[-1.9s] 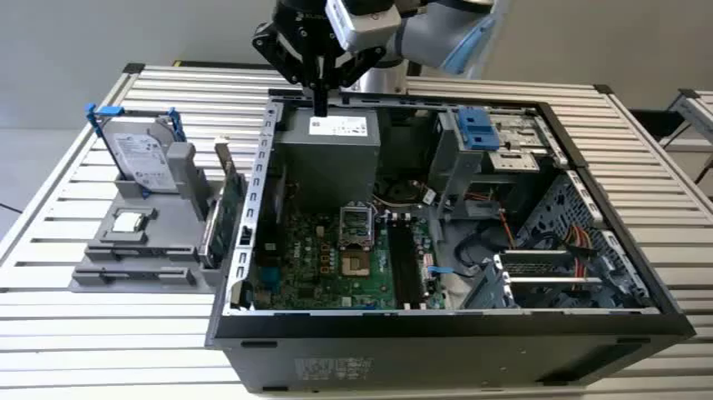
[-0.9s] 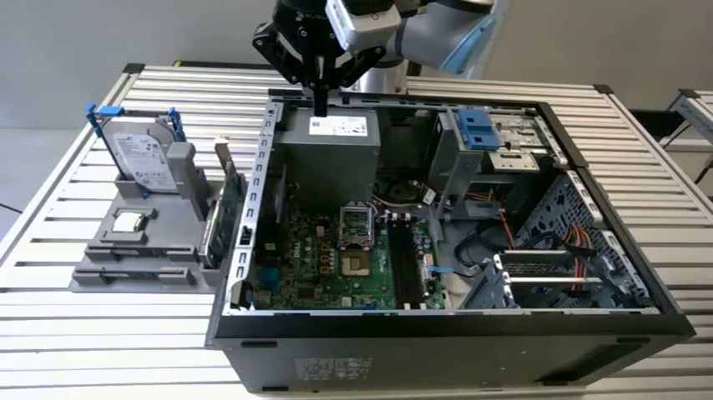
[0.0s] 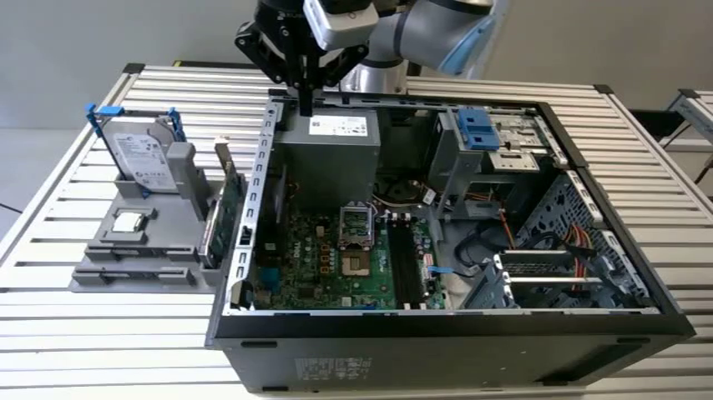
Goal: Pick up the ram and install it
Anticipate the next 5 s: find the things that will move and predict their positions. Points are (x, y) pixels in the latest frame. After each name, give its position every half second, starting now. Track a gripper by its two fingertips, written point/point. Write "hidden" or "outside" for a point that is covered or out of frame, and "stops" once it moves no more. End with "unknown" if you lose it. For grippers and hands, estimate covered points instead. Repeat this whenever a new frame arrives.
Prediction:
gripper: (307, 110)/(307, 110) (300, 110)/(300, 110) (293, 110)/(293, 110) (287, 110)/(287, 110) (284, 110)/(284, 110) (283, 110)/(283, 110) (279, 110)/(279, 110) (274, 109)/(274, 109) (269, 109)/(269, 109) (264, 109)/(264, 109) (258, 109)/(258, 109)

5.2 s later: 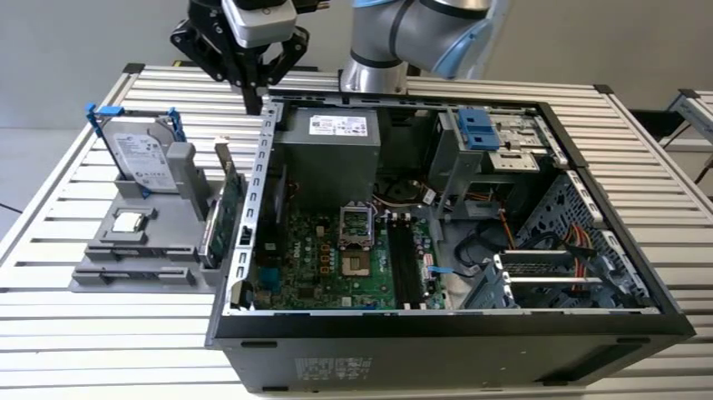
gripper: (256, 109)/(256, 109) (249, 109)/(249, 109) (243, 108)/(243, 108) (237, 108)/(237, 108) (231, 108)/(231, 108) (224, 108)/(224, 108) (215, 108)/(215, 108) (208, 108)/(208, 108) (202, 107)/(202, 107) (195, 107)/(195, 107) (188, 107)/(188, 107)

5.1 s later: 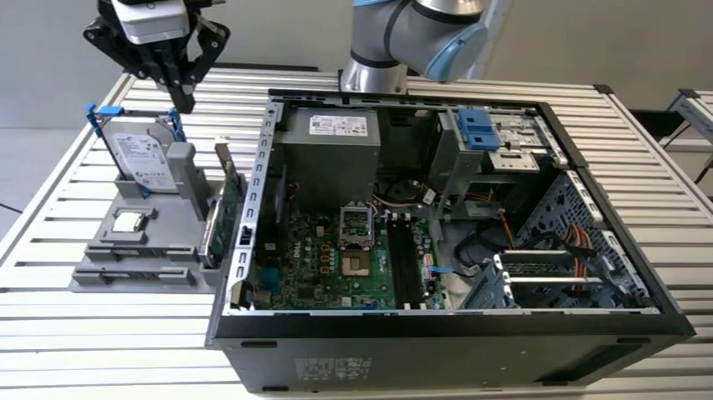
gripper: (186, 107)/(186, 107) (179, 107)/(179, 107) (171, 106)/(171, 106) (162, 106)/(162, 106) (150, 106)/(150, 106) (142, 106)/(142, 106) (134, 106)/(134, 106) (126, 105)/(126, 105) (117, 105)/(117, 105) (110, 105)/(110, 105) (105, 105)/(105, 105)

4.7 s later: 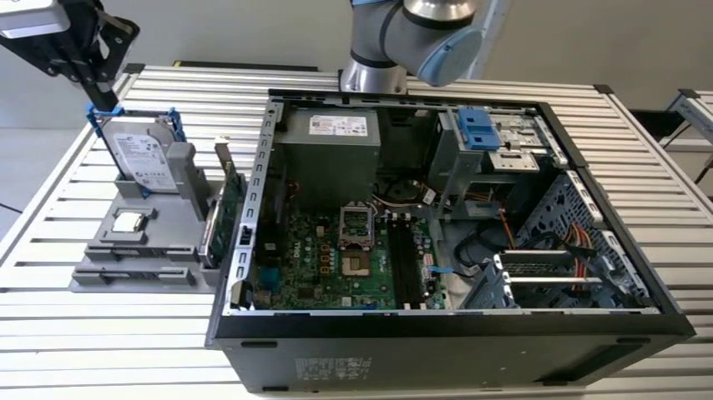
gripper: (107, 105)/(107, 105) (104, 105)/(104, 105) (102, 105)/(102, 105) (101, 105)/(101, 105) (100, 105)/(100, 105) (100, 106)/(100, 106) (98, 109)/(98, 109) (97, 111)/(97, 111) (96, 114)/(96, 114) (94, 116)/(94, 116) (91, 121)/(91, 121)

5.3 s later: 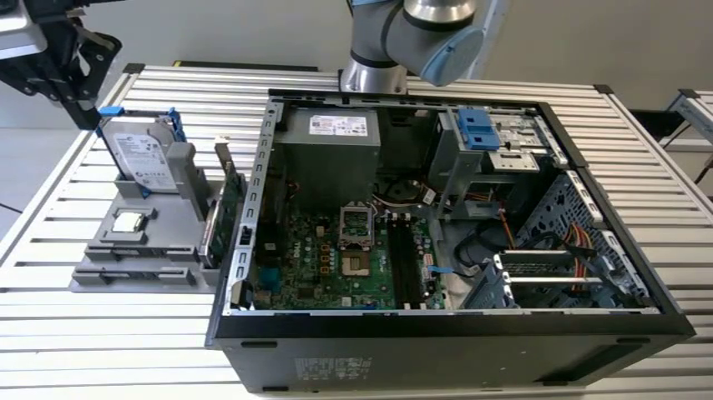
gripper: (90, 123)/(90, 123) (88, 127)/(88, 127) (86, 130)/(86, 130) (84, 134)/(84, 134) (82, 138)/(82, 138) (79, 142)/(79, 142) (77, 146)/(77, 146) (75, 150)/(75, 150) (72, 154)/(72, 154) (70, 158)/(70, 158) (68, 162)/(68, 162)

